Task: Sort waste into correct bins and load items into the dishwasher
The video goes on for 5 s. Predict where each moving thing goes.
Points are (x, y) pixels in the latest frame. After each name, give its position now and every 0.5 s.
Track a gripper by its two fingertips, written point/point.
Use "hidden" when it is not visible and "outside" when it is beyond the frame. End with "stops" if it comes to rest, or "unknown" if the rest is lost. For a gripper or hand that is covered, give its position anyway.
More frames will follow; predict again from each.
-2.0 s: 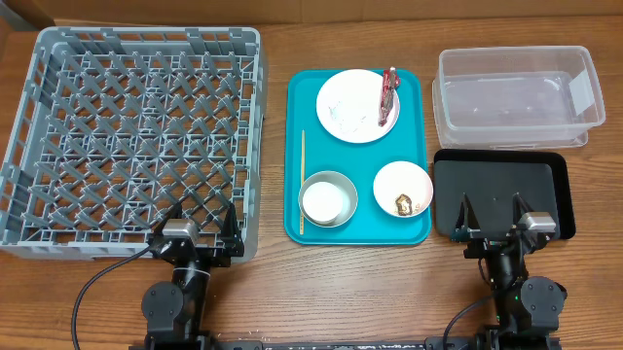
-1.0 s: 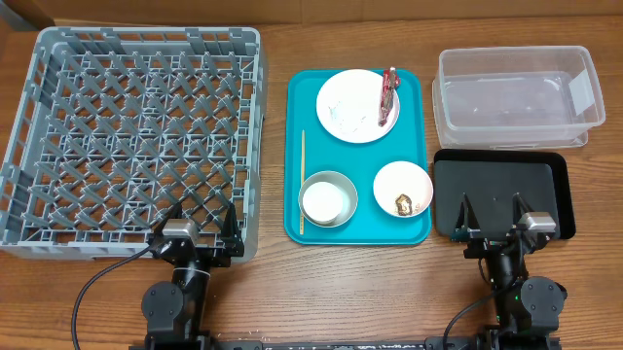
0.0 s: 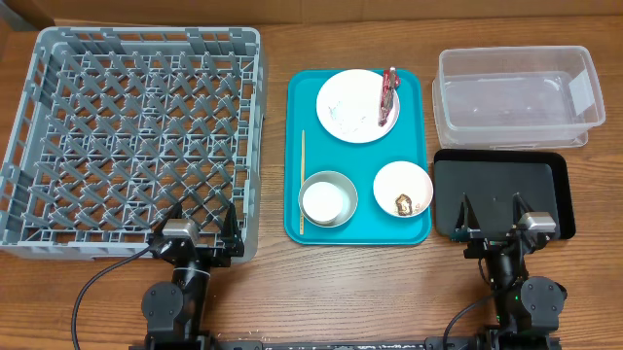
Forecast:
large crumpled white napkin: (348, 113) (348, 113) (348, 113) (348, 113) (348, 113) (348, 113) (348, 113) (348, 113) (348, 113) (368, 99) (466, 98)
small crumpled white napkin: (368, 116) (368, 116) (368, 116) (368, 116) (368, 116) (368, 116) (368, 116) (368, 116) hidden (378, 108) (396, 106)
robot's left gripper: (182, 205)/(231, 205) (180, 206)/(229, 205) (181, 209)/(228, 206) (173, 214)/(224, 210) (174, 217)/(225, 208) (182, 216)/(233, 208) stops
robot's right gripper: (464, 195)/(514, 195) (464, 195)/(514, 195) (462, 196)/(511, 198) (467, 191)/(517, 196) (458, 176)/(507, 189) (432, 145)/(477, 155) (358, 87)/(409, 77) (336, 97)/(379, 93) (344, 121)/(366, 123) (369, 121)/(369, 121) (486, 67)/(496, 72)

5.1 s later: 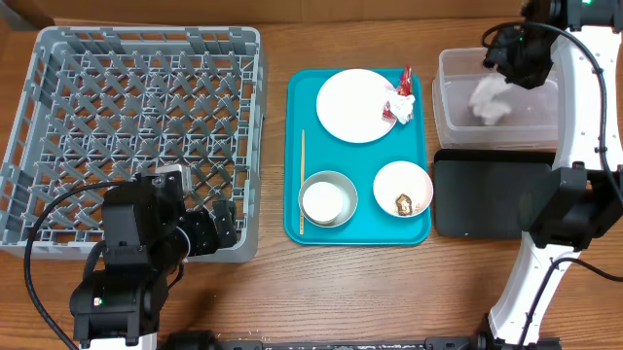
small crumpled white napkin: (400, 106) (416, 118) (416, 118) (416, 118) hidden hidden (417, 118) (418, 120) (448, 120) (497, 117) (528, 118)
red wrapper: (398, 94) (402, 93) (402, 93) (402, 93) hidden hidden (402, 95) (403, 95) (434, 98) (485, 102) (514, 106)
robot's right gripper: (482, 67)/(507, 79) (420, 68)/(462, 80) (384, 107)/(427, 113) (384, 111)/(422, 121) (395, 121)/(414, 126) (403, 123)/(420, 128) (403, 120)/(421, 126) (410, 114)/(414, 115) (420, 101)/(420, 102) (528, 70)/(529, 70) (509, 77)/(536, 98)

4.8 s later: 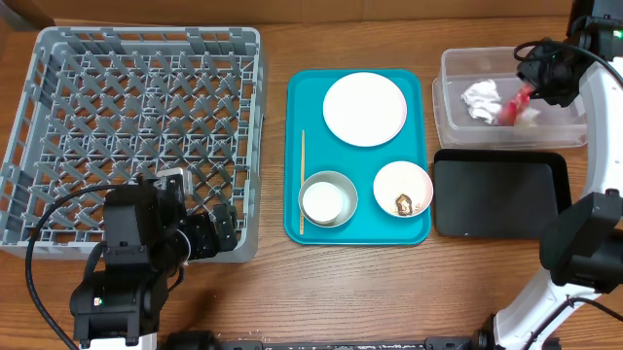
small pinkish-white bowl: (403, 189) (403, 189) (403, 189) (403, 189) (403, 189) (403, 189) (404, 190) (406, 195) (423, 178) (484, 177) (498, 186)
brown food scrap: (404, 204) (404, 204) (404, 204) (404, 204) (404, 204) (404, 204) (404, 205) (406, 209) (423, 190) (489, 185) hidden
white rice: (401, 195) (401, 195) (401, 195) (401, 195) (401, 195) (401, 195) (402, 196) (404, 201) (421, 183) (488, 181) (505, 207)
robot's right gripper: (522, 75)/(538, 88) (514, 92)/(548, 114) (436, 157)/(477, 163) (381, 174)/(414, 176) (367, 179)/(386, 183) (369, 180)/(382, 184) (374, 187)/(382, 190) (380, 190)/(380, 190) (395, 168)/(395, 168) (463, 155)/(463, 155) (497, 167)/(497, 167)

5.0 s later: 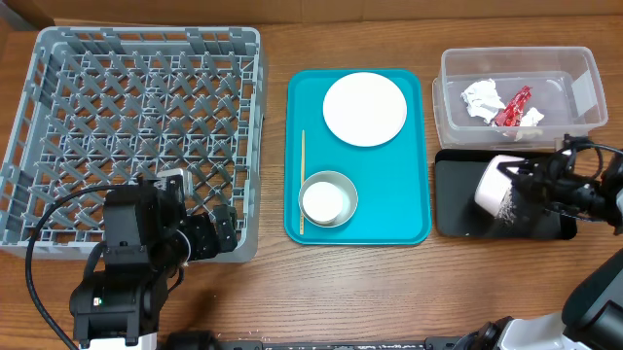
small pinkish-white bowl: (498, 186) (498, 159) (499, 156) (499, 156) (476, 165) (437, 165) (387, 167) (379, 169) stops
white rice: (505, 207) (490, 201) stops
white cup: (323, 201) (323, 201) (323, 201) (323, 201) (323, 201) (323, 201) (323, 201) (323, 201) (323, 201) (327, 184) (331, 163)
robot's right gripper: (497, 167)/(497, 167) (505, 146)/(505, 146) (507, 143)/(507, 143) (507, 143)/(507, 143) (478, 156)/(478, 156) (410, 166)/(410, 166) (371, 171)/(373, 170) (368, 165)/(381, 164) (342, 187)/(362, 183) (341, 199)/(341, 199) (377, 146)/(377, 146)

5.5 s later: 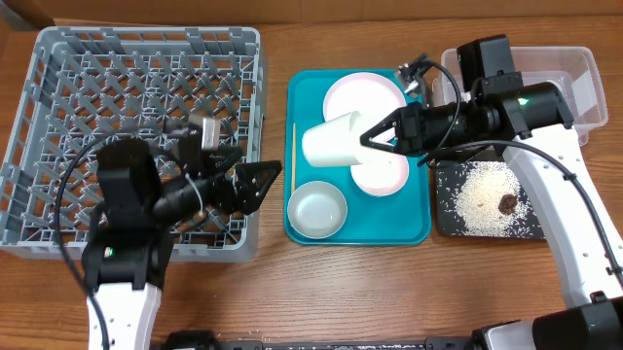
white cup: (335, 141) (320, 149) (314, 156) (313, 155) (304, 154) (289, 154) (240, 162) (154, 170) (164, 193) (169, 196) (169, 196)
robot's left gripper: (246, 149)/(280, 163) (294, 139)/(303, 178) (320, 144)/(329, 184) (321, 144)/(329, 176) (321, 145)/(328, 173) (299, 146)/(318, 160) (221, 179)/(250, 176) (138, 191)/(171, 177) (148, 201)/(179, 189) (140, 205)/(188, 187) (225, 121)/(261, 122)
robot's right gripper: (361, 143)/(361, 143) (347, 148)/(347, 148) (340, 155)/(340, 155) (339, 156)/(339, 156) (339, 156)/(339, 156) (367, 158)/(371, 158) (450, 156)/(464, 160) (463, 158)/(479, 162) stops

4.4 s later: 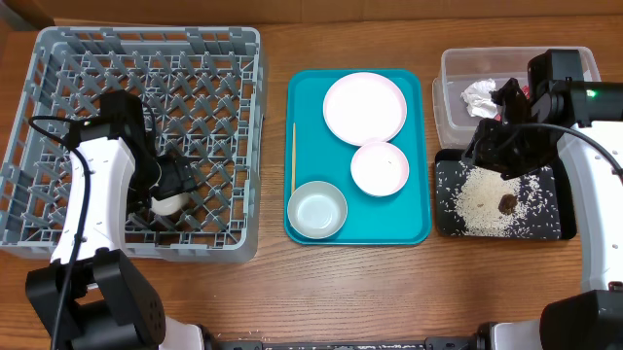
grey dish rack: (136, 142) (136, 142) (136, 142) (135, 143) (133, 142) (130, 142) (124, 141) (119, 141) (115, 141) stops
white cup: (168, 195) (169, 196) (167, 195) hidden hidden (158, 195) (153, 195) (148, 195) (143, 196) stops
robot's left gripper: (142, 209)/(189, 191) (183, 131)/(231, 123) (289, 148)/(289, 148) (256, 152)/(258, 152) (253, 147)/(255, 147) (250, 140)/(250, 140) (242, 139)/(242, 139) (237, 137)/(237, 137) (234, 136)/(235, 136) (227, 105)/(262, 105) (283, 140)/(335, 155)
robot's right gripper: (463, 160)/(479, 164) (463, 160)/(479, 164) (463, 161)/(479, 165) (464, 162)/(479, 166) (464, 162)/(479, 166) (464, 162)/(479, 167) (464, 163)/(479, 167) (464, 164)/(479, 168) (464, 164)/(479, 169) (446, 163)/(494, 176) (516, 163)/(565, 196)

